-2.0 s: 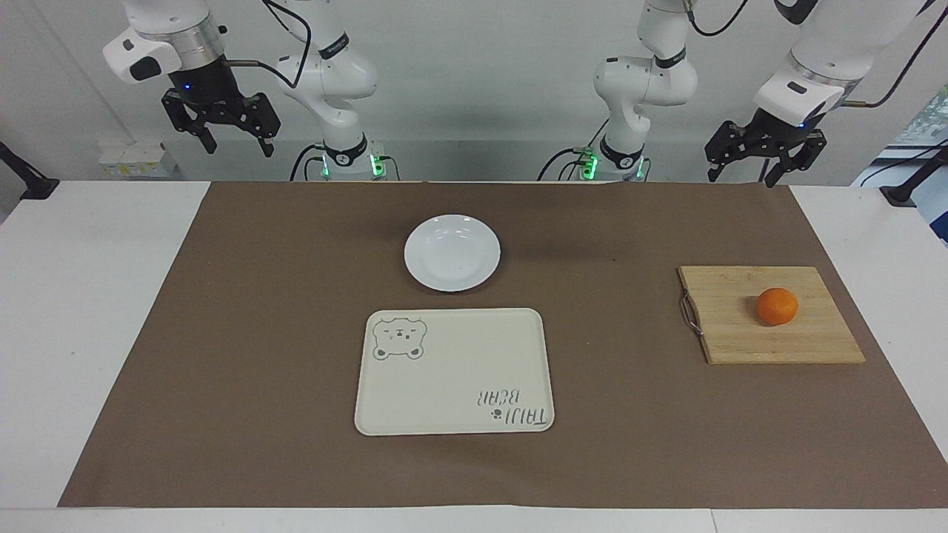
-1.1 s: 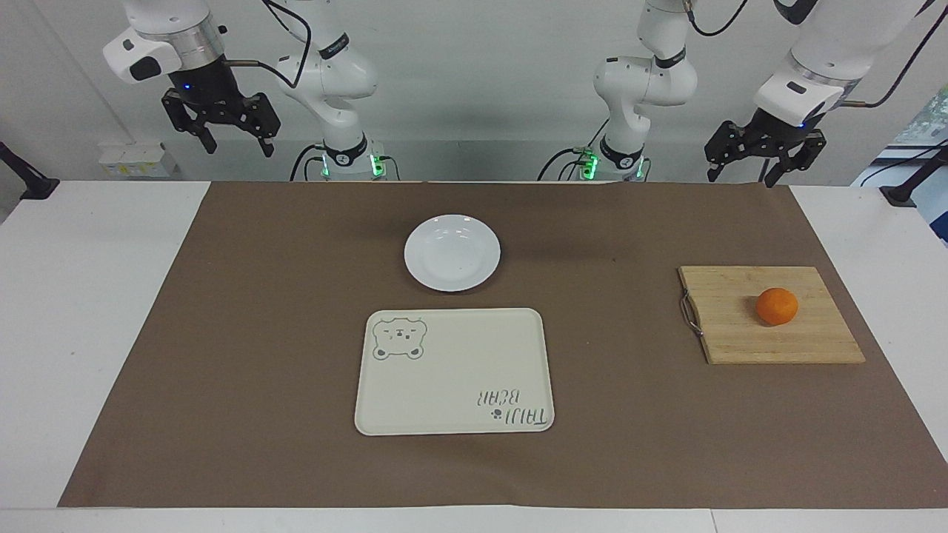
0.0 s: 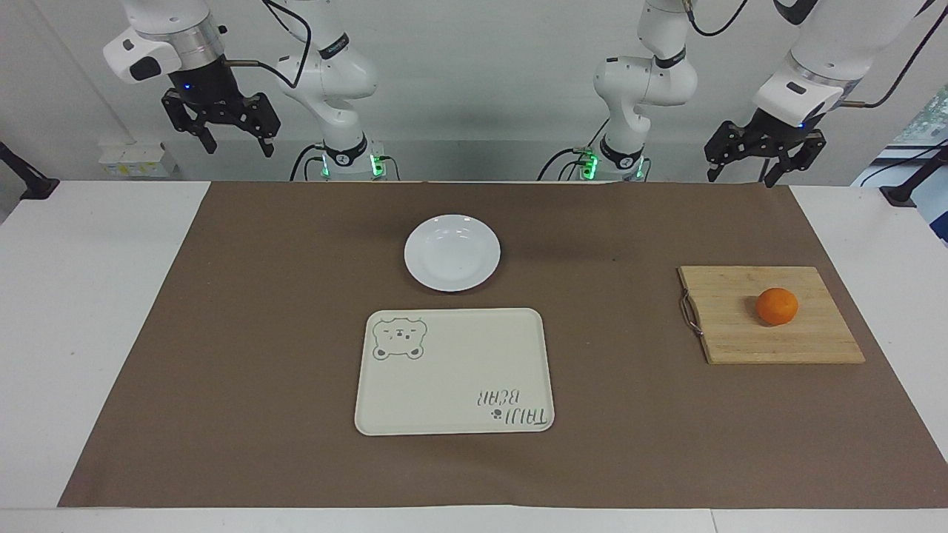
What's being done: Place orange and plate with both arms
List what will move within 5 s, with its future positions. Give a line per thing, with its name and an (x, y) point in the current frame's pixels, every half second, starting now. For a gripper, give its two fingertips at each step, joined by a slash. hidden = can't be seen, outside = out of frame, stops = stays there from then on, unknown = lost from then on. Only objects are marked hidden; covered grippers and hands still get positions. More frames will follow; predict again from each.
orange: (776, 306) (776, 306) (776, 306) (776, 306) (776, 306) (776, 306) (776, 306) (777, 306) (775, 308) (755, 308) (683, 294)
robot's left gripper: (715, 178)/(768, 183) (715, 178)/(768, 183) (715, 178)/(768, 183) (731, 180)/(784, 184) (781, 227)/(832, 229) (781, 276)/(827, 277) (770, 304)/(813, 303) (762, 306)/(803, 305) (762, 309)/(795, 308) (747, 312)/(784, 315) (677, 289)/(715, 296)

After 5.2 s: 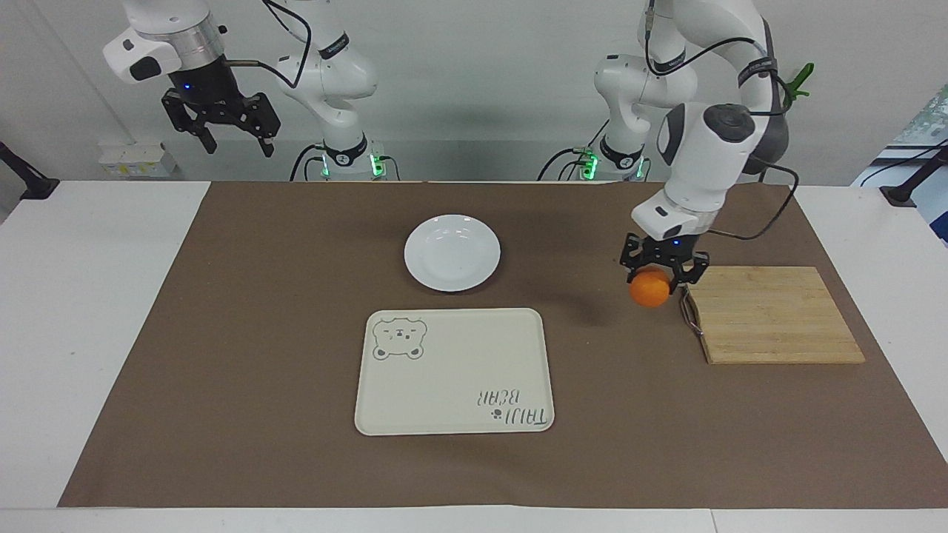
orange: (649, 287) (543, 261) (472, 247) (453, 242) (448, 245) stops
robot's left gripper: (632, 282)/(670, 292) (514, 248)/(546, 259) (454, 242)/(483, 254) (436, 237)/(464, 250) (431, 238)/(464, 252) (468, 248)/(507, 260) (552, 271)/(594, 276) (654, 286)/(697, 293) (726, 244)/(775, 254) (741, 187)/(796, 199) (730, 176)/(786, 184)
robot's right gripper: (214, 149)/(267, 153) (214, 149)/(267, 153) (214, 149)/(267, 153) (214, 149)/(267, 153) (210, 148)/(263, 153) (228, 150)/(280, 149) (254, 169)/(301, 164) (288, 215)/(328, 206) (319, 262)/(354, 252) (361, 276)/(391, 262) (384, 273)/(410, 257)

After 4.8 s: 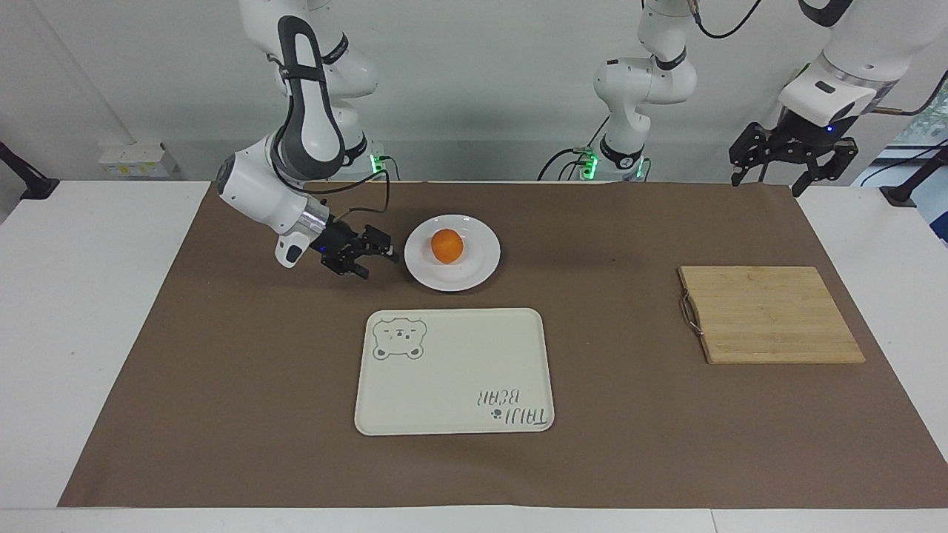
orange: (446, 246) (446, 246) (446, 246) (446, 246) (448, 245) (459, 244) (474, 249) (484, 255) (481, 264) (470, 277) (483, 306)
white plate: (452, 253) (452, 253) (452, 253) (452, 253) (453, 253) (458, 254) (460, 257) (461, 258) (461, 271) (462, 302) (466, 331)
robot's left gripper: (731, 179)/(788, 188) (734, 175)/(790, 182) (735, 174)/(791, 181) (730, 169)/(785, 177) (725, 172)/(779, 180) (710, 180)/(761, 188) (717, 177)/(770, 185) stops
robot's right gripper: (377, 275)/(403, 260) (389, 269)/(413, 254) (400, 261)/(423, 247) (401, 258)/(424, 244) (411, 256)/(421, 250) (416, 252)/(418, 252) (417, 256)/(418, 255) (416, 254)/(417, 253) (416, 262)/(417, 261) (409, 292)/(410, 291) (411, 340)/(412, 340)

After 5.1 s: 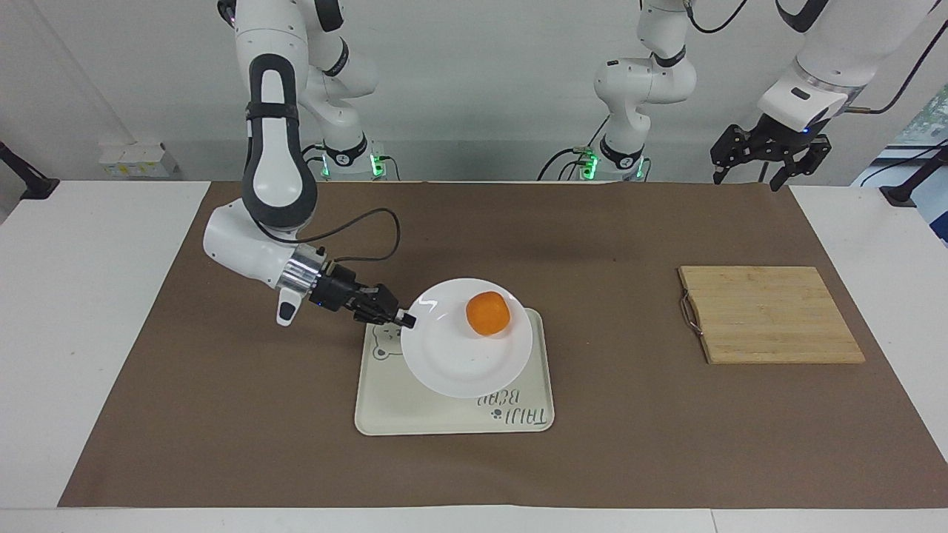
orange: (487, 312) (489, 363) (477, 340) (480, 339) (487, 353) (479, 363) (447, 378) (440, 374) (459, 381) (455, 380) (443, 377)
white plate: (467, 338) (464, 376) (461, 365) stops
robot's right gripper: (410, 350)/(411, 349) (414, 361)/(415, 361) (409, 355)/(410, 355) (413, 352)/(414, 352) (411, 352)/(412, 351) (399, 357)/(413, 349) (369, 360)/(399, 342) (328, 350)/(369, 338) (287, 325)/(334, 316) (247, 285)/(295, 282) (212, 228)/(263, 229)

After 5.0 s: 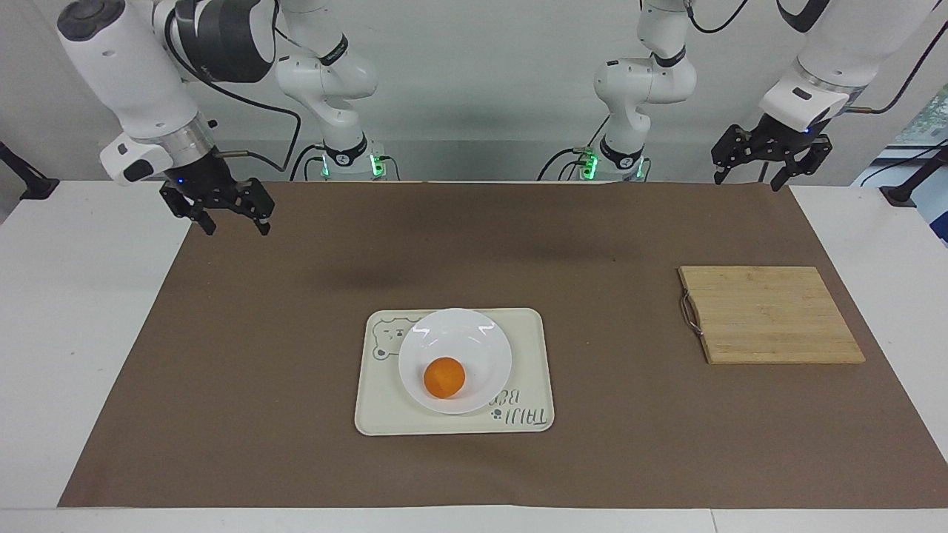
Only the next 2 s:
robot's right gripper: (215, 233)/(265, 234) (194, 184)/(248, 186) (200, 172)/(254, 174) stops

